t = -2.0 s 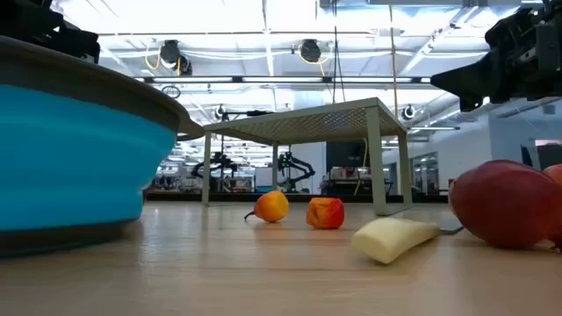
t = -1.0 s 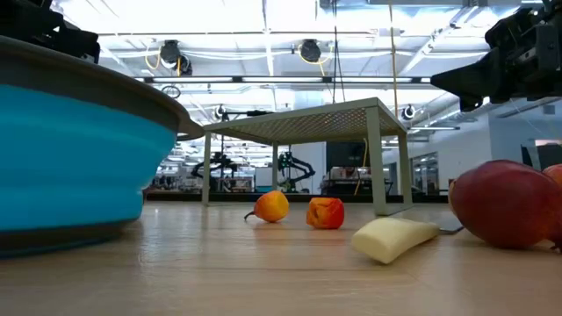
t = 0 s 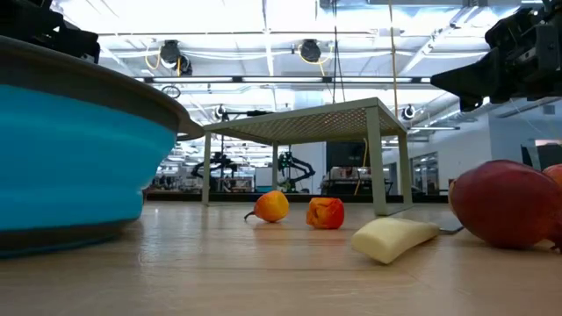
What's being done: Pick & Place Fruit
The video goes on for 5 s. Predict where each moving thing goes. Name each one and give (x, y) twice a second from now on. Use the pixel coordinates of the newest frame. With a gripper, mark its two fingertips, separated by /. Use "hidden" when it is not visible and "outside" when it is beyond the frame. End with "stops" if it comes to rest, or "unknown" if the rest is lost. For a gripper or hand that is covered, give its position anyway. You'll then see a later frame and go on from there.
robot's left gripper: (95, 37)/(60, 20) (95, 37)/(60, 20) (101, 20)/(69, 2) (129, 10)/outside (142, 50)/(132, 21) (59, 113)/(70, 89) (50, 111)/(58, 84) (56, 105)/(52, 74) (19, 127)/(35, 110) (18, 145)/(36, 129) outside/(4, 160)

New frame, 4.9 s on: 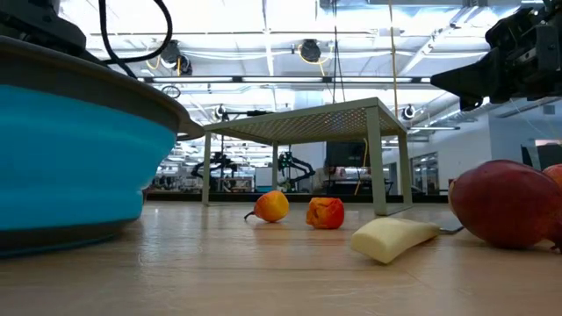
blue collapsible bowl with grey rim: (69, 147) (69, 147) (69, 147) (69, 151) (79, 9) hidden hidden (159, 0) (168, 5) (196, 16) (216, 11)
robot's left gripper: outside outside/(8, 187) outside outside (43, 34)/(43, 34) outside outside (163, 6)/(163, 6) (189, 34)/(189, 34) (196, 38)/(196, 38) (214, 22)/(214, 22)

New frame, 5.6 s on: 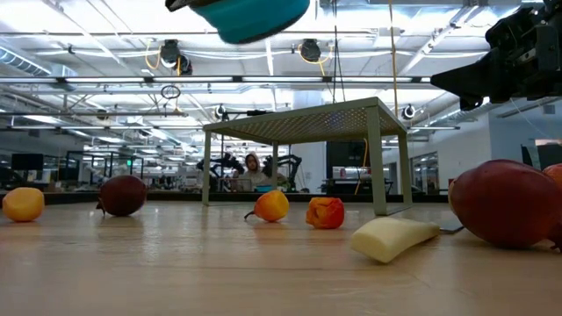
blue collapsible bowl with grey rim: (241, 4) (255, 0) (255, 1) (261, 12) (267, 27) (268, 40) (269, 50) (269, 57) (270, 71) (270, 85) (270, 89)
robot's left gripper: (230, 14)/(230, 14) (232, 13)/(232, 13) (229, 21)/(229, 21) (239, 36)/(239, 36) (239, 48)/(239, 48) (238, 65)/(238, 65) (237, 69)/(237, 69) (240, 84)/(240, 84) (247, 98)/(247, 98) (245, 104)/(245, 104) (247, 106)/(247, 106)

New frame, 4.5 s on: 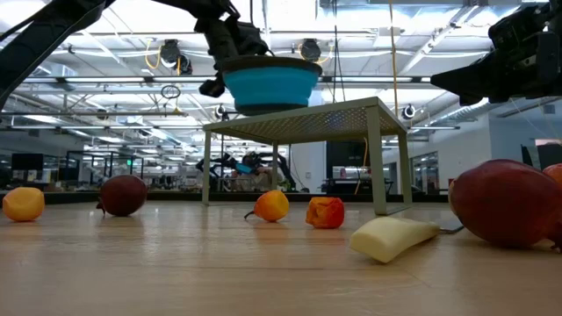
robot's left gripper: (245, 104)/(245, 104) (247, 106)/(247, 106) (245, 108)/(245, 108) (244, 114)/(244, 114) (246, 114)/(246, 114) (243, 116)/(243, 116) (242, 117)/(244, 115) (239, 119)/(247, 113) (236, 122)/(251, 110) (234, 121)/(250, 107) (238, 109)/(252, 95)

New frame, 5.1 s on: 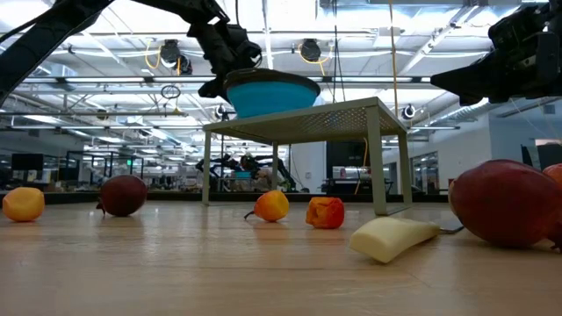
robot's left gripper: (237, 108)/(251, 95) (216, 97)/(230, 87) (201, 58)/(215, 46) (194, 26)/(206, 12) (201, 21)/(213, 7) (219, 3)/outside outside outside (233, 2)/outside (209, 1)/outside (191, 1)/outside

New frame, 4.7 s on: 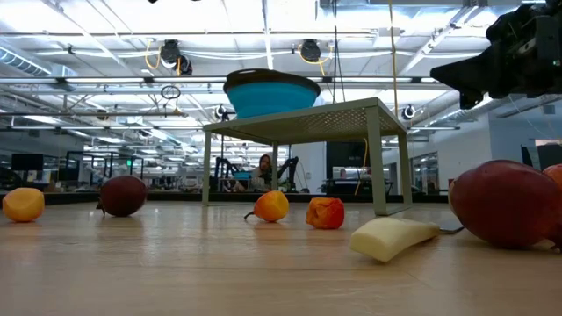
robot's left gripper: outside (181, 8)/outside (156, 31)/(149, 3) (140, 46)/(130, 18) (131, 57)/(117, 28) (128, 71)/(117, 46) (140, 93)/(129, 70) stops
robot's right gripper: (428, 101)/(428, 101) (428, 101)/(428, 101) (428, 101)/(428, 101) (428, 101)/(428, 101) (428, 101)/(428, 101) (428, 100)/(428, 100) (428, 100)/(428, 100) (428, 70)/(428, 70) (422, 36)/(422, 36) (415, 18)/(415, 18) outside

